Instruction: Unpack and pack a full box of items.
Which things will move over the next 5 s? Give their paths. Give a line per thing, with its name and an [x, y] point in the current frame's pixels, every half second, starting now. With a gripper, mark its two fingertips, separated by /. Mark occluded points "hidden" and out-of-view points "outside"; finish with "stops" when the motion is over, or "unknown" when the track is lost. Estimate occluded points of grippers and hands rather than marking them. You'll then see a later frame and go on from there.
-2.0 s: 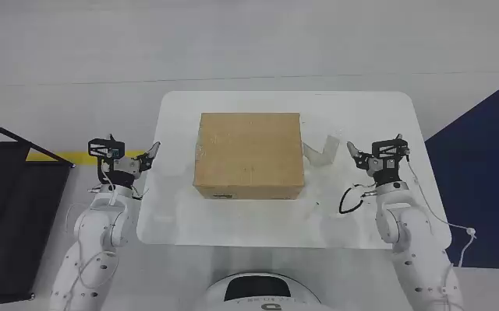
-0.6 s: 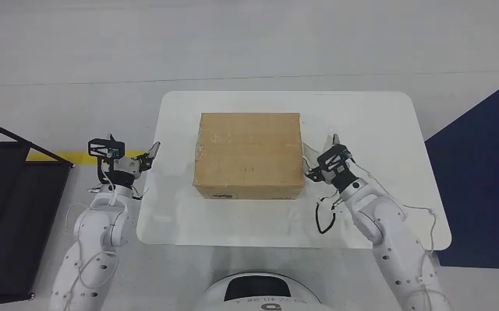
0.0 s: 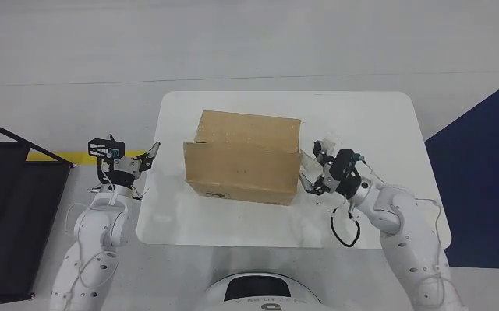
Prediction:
robot's right gripper: [289, 182]/[312, 143] [284, 209]/[294, 160] [301, 163]/[334, 132] [288, 165]/[316, 130] [288, 211]/[299, 160] [293, 204]/[309, 156] [285, 166]/[317, 133] [289, 159]/[322, 127] [284, 157]/[317, 125] [289, 154]/[323, 125] [280, 161]/[312, 128]

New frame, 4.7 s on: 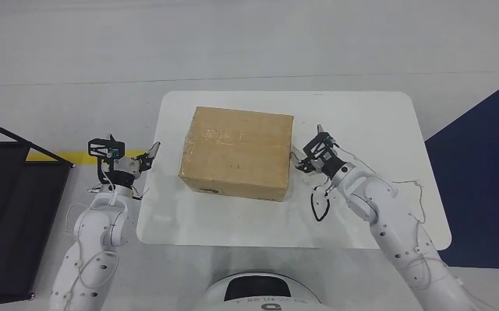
robot's left gripper: [108, 136]/[160, 144] [108, 136]/[160, 143] [108, 136]/[159, 143] [108, 136]/[159, 143] [106, 135]/[158, 141] [140, 140]/[151, 138] [162, 139]/[178, 137] [163, 141]/[177, 140] [181, 147]/[189, 152] [184, 146]/[185, 155] [186, 153]/[181, 170]
robot's right gripper: [283, 158]/[316, 127] [279, 165]/[309, 130] [276, 188]/[292, 144] [275, 198]/[282, 150] [279, 187]/[293, 141] stops

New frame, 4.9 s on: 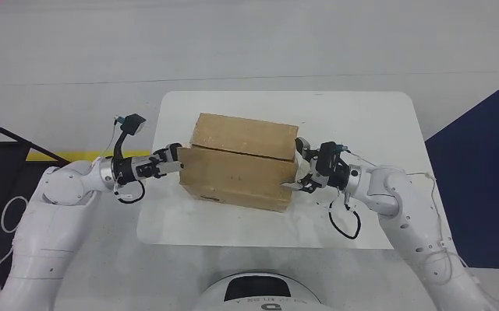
robot's left gripper: [185, 151]/[181, 166] [182, 159]/[177, 183] [185, 173]/[177, 207] [188, 189]/[181, 224] [174, 173]/[170, 206] [167, 165]/[167, 192] [166, 165]/[169, 187] stops
robot's right gripper: [279, 187]/[293, 141] [284, 203]/[290, 151] [300, 205]/[302, 150] [303, 211]/[302, 156] [288, 187]/[301, 139] [284, 189]/[300, 142] [281, 173]/[308, 134] [282, 148]/[319, 115] [281, 106]/[328, 75] [269, 124]/[305, 88] [262, 159]/[290, 120]

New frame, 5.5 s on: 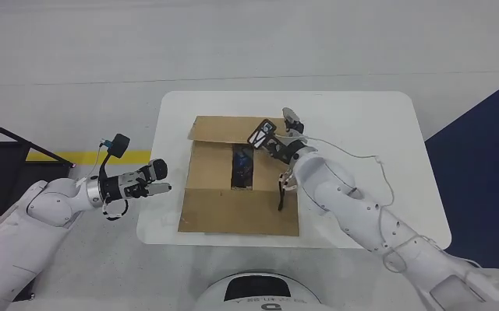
robot's left gripper: [166, 165]/[169, 187] [166, 165]/[169, 187] [166, 165]/[169, 187] [166, 165]/[169, 187] [168, 165]/[172, 186] [152, 148]/[159, 157] [145, 144]/[151, 148] [146, 145]/[151, 149] [144, 142]/[148, 145] [124, 134]/[120, 135] [134, 138]/[132, 140]
robot's right gripper: [260, 144]/[290, 109] [273, 87]/[314, 64] [275, 93]/[318, 75] [245, 126]/[286, 95] [242, 137]/[279, 107] [207, 157]/[232, 133] [197, 154]/[224, 139] [195, 151]/[220, 139] [191, 140]/[203, 128] [147, 172]/[167, 152] [156, 161]/[172, 137]

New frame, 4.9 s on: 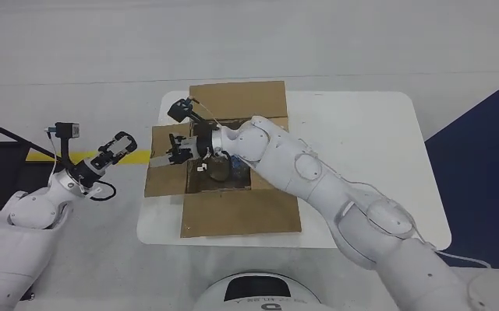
robot's left gripper: [132, 137]/[128, 139] [162, 148]/[162, 159] [207, 158]/[224, 169] [235, 154]/[254, 161] [255, 134]/[274, 145] [289, 142]/[321, 158] [288, 118]/[319, 127] [203, 118]/[216, 124] [137, 122]/[134, 123] [129, 119]/[122, 115] [129, 119]/[122, 115]
robot's right gripper: [148, 165]/[168, 143] [230, 149]/[236, 119] [310, 154]/[314, 127] [284, 158]/[285, 141] [297, 153]/[293, 139] [379, 161]/[359, 142] [396, 170]/[372, 140] [345, 190]/[327, 136] [302, 160]/[296, 141] [308, 136]/[309, 127] [308, 136]/[309, 128]

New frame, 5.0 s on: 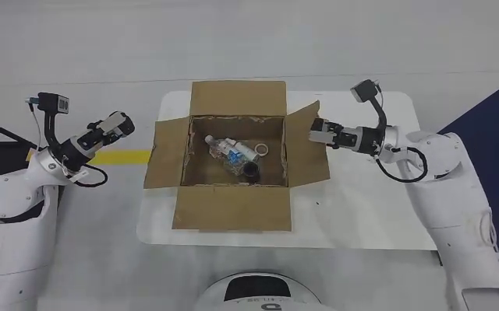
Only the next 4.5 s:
robot's left gripper: [129, 119]/[122, 115] [123, 115]/[112, 94] [127, 112]/[118, 84] stops
robot's right gripper: [308, 136]/[309, 128] [278, 153]/[289, 134] [257, 151]/[278, 130] [253, 159]/[275, 136] [235, 168]/[266, 139] [244, 170]/[266, 151] [247, 175]/[263, 158] [245, 165]/[258, 154] stops

